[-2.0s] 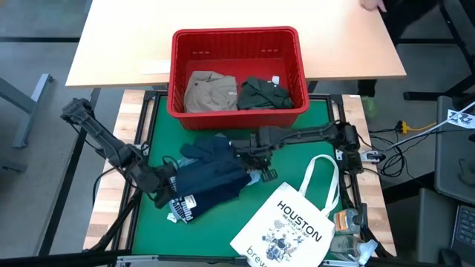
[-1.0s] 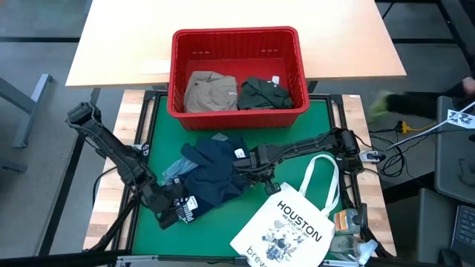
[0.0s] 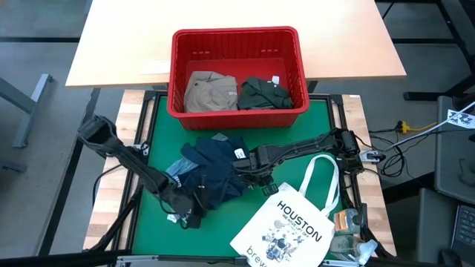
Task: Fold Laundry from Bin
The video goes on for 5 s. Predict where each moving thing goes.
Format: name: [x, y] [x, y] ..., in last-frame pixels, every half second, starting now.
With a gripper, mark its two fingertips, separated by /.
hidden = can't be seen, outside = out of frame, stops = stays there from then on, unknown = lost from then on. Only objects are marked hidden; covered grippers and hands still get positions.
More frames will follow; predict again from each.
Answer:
robot's left gripper: [219, 201]/[217, 209] [218, 199]/[216, 207] [217, 201]/[216, 205] [217, 206]/[217, 206] [198, 205]/[198, 205] [189, 211]/[189, 211] [191, 216]/[191, 216] [190, 216]/[189, 220] [186, 212]/[185, 219] [177, 172]/[179, 177] [178, 167]/[181, 172]
robot's right gripper: [262, 179]/[260, 173] [262, 179]/[260, 173] [262, 179]/[260, 173] [262, 179]/[260, 173] [262, 179]/[260, 173] [262, 179]/[260, 173] [263, 179]/[260, 173] [262, 178]/[260, 168] [269, 178]/[266, 167] [265, 167]/[263, 156] [249, 144]/[253, 135]

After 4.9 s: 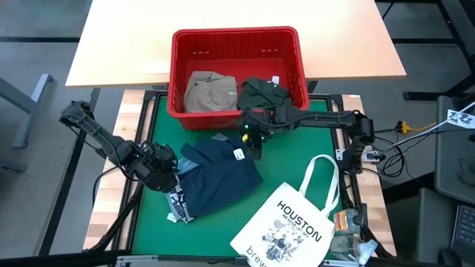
robot's left gripper: [177, 166]/[179, 171] [179, 169]/[181, 173] [181, 170]/[183, 174] [182, 171]/[184, 175] [183, 172]/[185, 176] [185, 173]/[187, 178] [190, 167]/[192, 171] [192, 157]/[195, 161] [193, 148]/[197, 149] [193, 149]/[197, 150] [192, 156]/[196, 157]
robot's right gripper: [248, 147]/[251, 137] [268, 154]/[271, 146] [242, 138]/[248, 134] [236, 139]/[242, 136] [234, 136]/[236, 135] [229, 152]/[230, 152] [237, 186]/[236, 186] [246, 189]/[246, 188] stops

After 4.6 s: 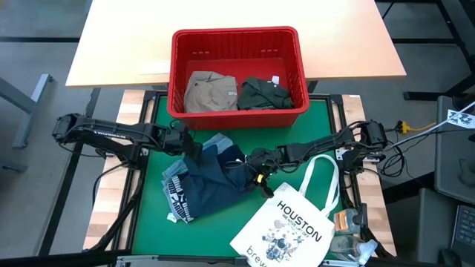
robot's left gripper: [192, 148]/[196, 149] [191, 158]/[195, 159] [193, 160]/[193, 160] [191, 160]/[194, 162] [193, 165]/[194, 165] [185, 186]/[185, 186] [178, 197]/[179, 200] [175, 204]/[177, 209] [189, 173]/[192, 177] [190, 171]/[193, 176] [194, 169]/[197, 173]
robot's right gripper: [245, 185]/[245, 185] [245, 185]/[245, 185] [245, 185]/[245, 185] [245, 185]/[245, 185] [246, 186]/[246, 185] [247, 182]/[247, 181] [253, 180]/[253, 179] stops

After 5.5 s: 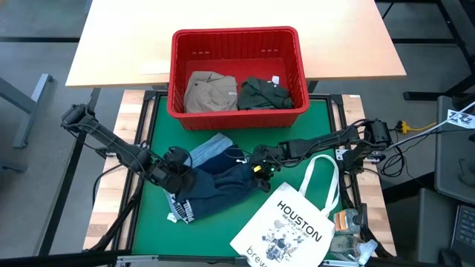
robot's left gripper: [193, 169]/[197, 173] [193, 174]/[196, 178] [198, 182]/[198, 182] [197, 197]/[197, 197] [195, 220]/[195, 221] [198, 223]/[199, 227] [210, 210]/[211, 214] [210, 197]/[213, 202] [200, 177]/[203, 181] [203, 175]/[207, 179] [207, 177]/[207, 178]
robot's right gripper: [252, 179]/[252, 179] [252, 179]/[252, 179] [253, 179]/[253, 178] [263, 179]/[263, 178] [263, 179]/[263, 178] [263, 179]/[263, 178] [263, 179]/[263, 178] stops

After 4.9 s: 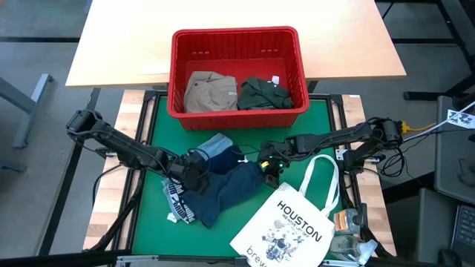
robot's left gripper: [207, 176]/[208, 177] [200, 170]/[200, 170] [200, 163]/[202, 166] [192, 183]/[195, 188] [183, 187]/[187, 191] [183, 187]/[187, 191] [186, 190]/[188, 191] [178, 190]/[178, 191] [178, 187]/[179, 189] [177, 185]/[181, 190] [175, 188]/[178, 193]
robot's right gripper: [262, 179]/[264, 174] [263, 177]/[263, 175] [262, 177]/[263, 175] [262, 177]/[263, 175] [262, 177]/[263, 175] [262, 177]/[263, 175] [262, 177]/[263, 175] [262, 177]/[262, 175] [262, 177]/[262, 175] [263, 179]/[265, 174] [266, 172]/[268, 165]

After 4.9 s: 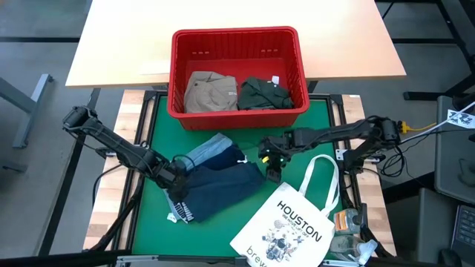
robot's left gripper: [176, 187]/[179, 191] [175, 189]/[177, 193] [185, 187]/[188, 191] [189, 180]/[192, 184] [190, 176]/[193, 180] [190, 173]/[195, 180] [190, 175]/[195, 182] [191, 177]/[196, 183] [191, 178]/[195, 184] [192, 179]/[196, 185] [192, 183]/[194, 186]
robot's right gripper: [267, 175]/[269, 168] [262, 164]/[263, 156] [246, 162]/[247, 154] [245, 167]/[246, 160] [244, 167]/[245, 160] [244, 165]/[245, 157] [244, 166]/[245, 158] [242, 165]/[243, 157] [240, 163]/[240, 155] [245, 166]/[245, 158] [245, 166]/[245, 161]

